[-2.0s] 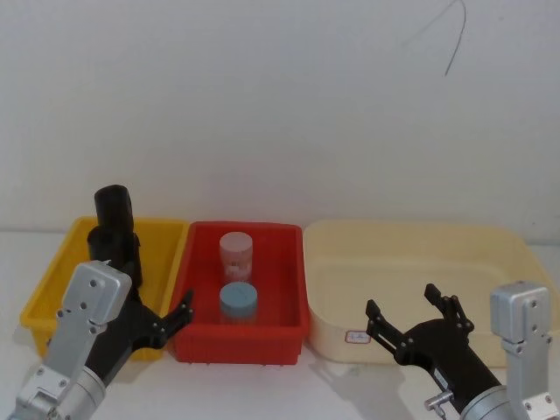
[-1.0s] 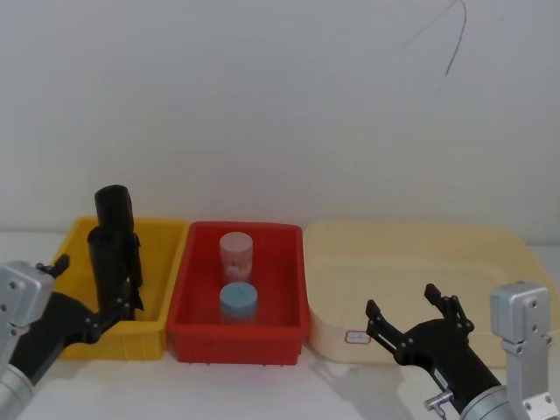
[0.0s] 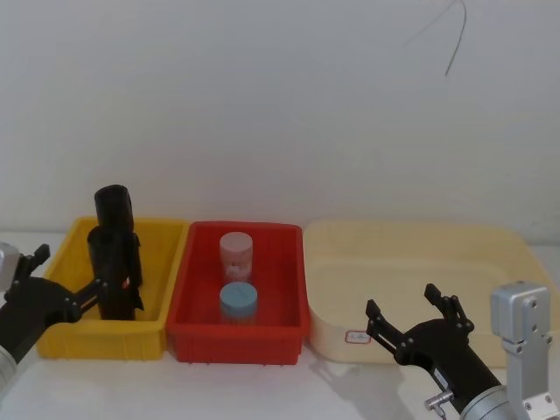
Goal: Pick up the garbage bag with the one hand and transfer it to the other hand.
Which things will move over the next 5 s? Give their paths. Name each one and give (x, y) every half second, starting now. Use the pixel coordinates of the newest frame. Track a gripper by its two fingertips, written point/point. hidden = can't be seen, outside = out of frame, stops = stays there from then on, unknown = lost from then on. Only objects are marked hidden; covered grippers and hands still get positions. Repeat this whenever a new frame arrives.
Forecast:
black garbage bag roll: (114, 276) (114, 276) (114, 276) (112, 274) (106, 270) (103, 239) (125, 202) (164, 201) (207, 209) (249, 217) (263, 221)
robot's left gripper: (47, 235)/(105, 257) (69, 233)/(124, 254) (80, 223)/(134, 243) (97, 218)/(131, 230) (93, 212)/(116, 220) (86, 178)/(106, 185) (99, 134)/(119, 142) (151, 128)/(170, 138) (202, 140)/(220, 152) (240, 149)/(257, 161) (253, 152)/(270, 164)

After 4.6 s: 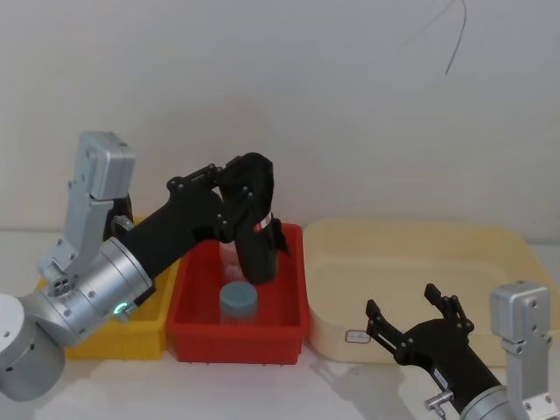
black garbage bag roll: (254, 219) (264, 222) stops
robot's left gripper: (243, 149)/(260, 161) (254, 152)/(271, 164) (257, 153)/(274, 165) stops
robot's right gripper: (368, 295)/(424, 278) (363, 292)/(418, 274) (322, 267)/(374, 245) (287, 250)/(335, 226) (271, 251)/(317, 225) (262, 254)/(306, 226) (261, 254)/(304, 225) (265, 250)/(307, 222) (265, 245)/(306, 219) (256, 245)/(297, 219) (260, 248)/(299, 221)

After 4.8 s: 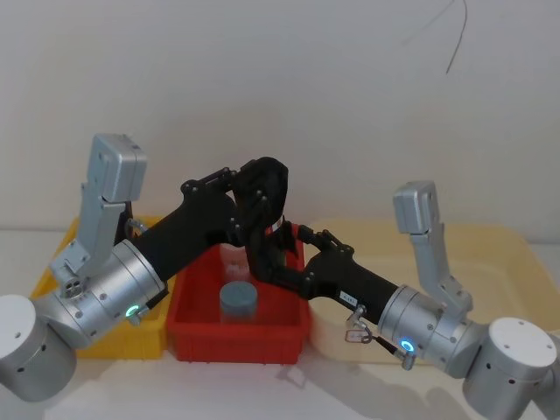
robot's right gripper: (257, 246)/(297, 220) (264, 251)/(303, 224) (264, 263)/(302, 233) (257, 270)/(296, 238) (251, 272)/(291, 241) (242, 265)/(285, 236) (256, 254)/(300, 228) (233, 230)/(277, 209) (215, 224)/(260, 203) (216, 226)/(253, 208) (224, 226)/(252, 213)

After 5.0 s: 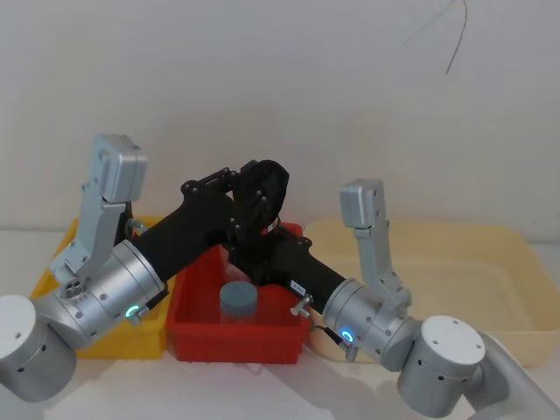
black garbage bag roll: (261, 222) (266, 224) (275, 233) (308, 228) (380, 214) (441, 266) (469, 292) (473, 293) stops
robot's left gripper: (259, 154)/(275, 166) (256, 150)/(280, 168) (246, 143)/(290, 176) (244, 142)/(292, 178) (244, 142)/(292, 178) (244, 142)/(292, 178) (244, 142)/(292, 178) (210, 134)/(260, 167) (126, 126)/(181, 152) (89, 124)/(147, 148) (77, 124)/(136, 147)
robot's right gripper: (224, 226)/(252, 213) (228, 231)/(256, 218) (233, 231)/(260, 217) (267, 217)/(294, 207) (344, 192)/(371, 187) (415, 182)/(457, 179) (436, 168)/(488, 161) (388, 171)/(438, 158) (309, 205)/(354, 187) (260, 240)/(302, 215) (243, 271)/(283, 241)

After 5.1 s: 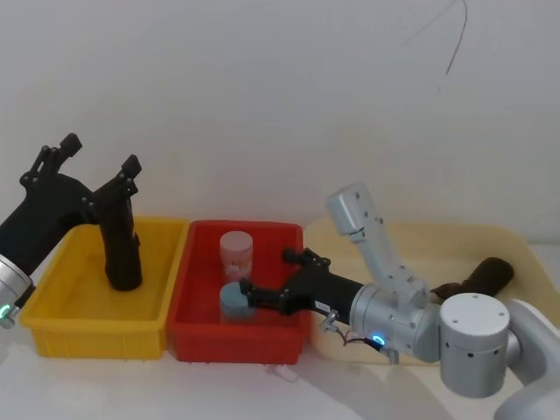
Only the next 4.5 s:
toothpick jar with blue lid: (238, 310) (238, 310) (238, 310) (238, 310) (239, 305) (251, 276) (298, 225) (355, 221) (356, 244) (358, 266)
robot's right gripper: (240, 276)/(280, 245) (228, 287)/(266, 256) (222, 292)/(260, 262) (217, 298)/(252, 269) (221, 293)/(245, 274) (229, 257)/(254, 238) (284, 196)/(311, 179) (346, 199)/(377, 185) (349, 202)/(395, 184) (344, 178)/(392, 163)

